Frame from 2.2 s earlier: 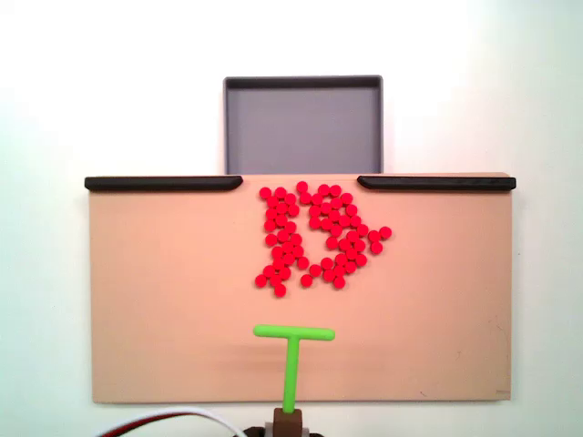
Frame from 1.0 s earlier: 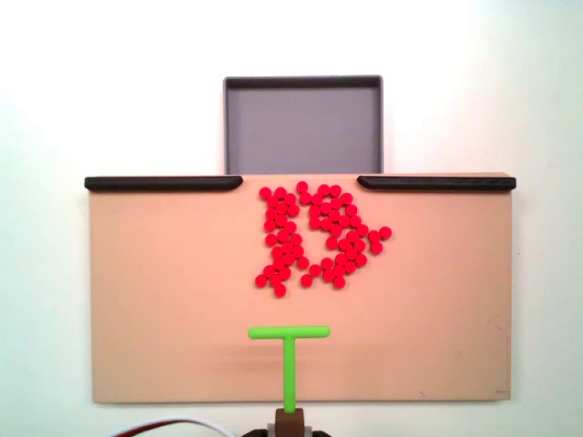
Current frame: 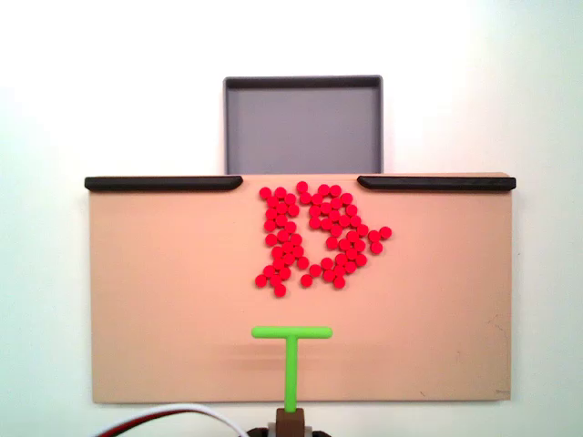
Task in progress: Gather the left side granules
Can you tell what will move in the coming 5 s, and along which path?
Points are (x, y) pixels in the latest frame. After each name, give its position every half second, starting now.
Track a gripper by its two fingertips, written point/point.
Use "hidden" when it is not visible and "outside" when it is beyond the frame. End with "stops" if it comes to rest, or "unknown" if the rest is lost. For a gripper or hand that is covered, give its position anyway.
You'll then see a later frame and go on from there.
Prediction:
green T-shaped pusher with brown handle: (291, 390) (292, 390) (297, 392) (265, 397) (220, 398) (181, 393) (180, 372) (184, 357) (180, 335) (179, 320) (182, 313)
black robot gripper: (268, 430)/(312, 432) (268, 430)/(313, 434) (264, 426)/(307, 435) (227, 424)/(267, 435) (176, 413)/(207, 435) (131, 397)/(155, 433) (126, 371)/(147, 412) (132, 351)/(147, 393) (129, 324)/(140, 366) (131, 305)/(140, 346) (136, 296)/(142, 337)

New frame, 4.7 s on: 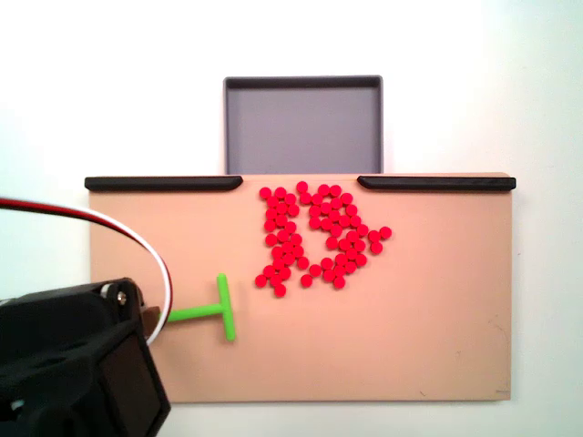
green T-shaped pusher with brown handle: (180, 315) (183, 311) (191, 303) (203, 296) (219, 290) (232, 286) (232, 286) (195, 295) (201, 317) (247, 342) (287, 357)
black robot gripper: (134, 300)/(141, 341) (138, 294)/(143, 335) (148, 285)/(153, 325) (163, 278)/(167, 318) (180, 273)/(184, 312) (195, 268)/(198, 307) (195, 268)/(198, 307) (150, 280)/(158, 321) (158, 323)/(182, 355) (216, 376)/(258, 389) (265, 395)/(310, 397)

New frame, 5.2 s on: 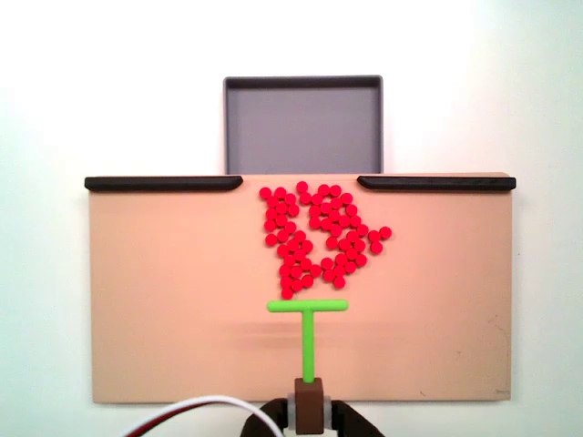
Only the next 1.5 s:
green T-shaped pusher with brown handle: (308, 362) (295, 354) (286, 350) (279, 351)
black robot gripper: (287, 401)/(332, 402) (271, 390)/(314, 395) (262, 386)/(304, 390) (256, 388)/(298, 391)

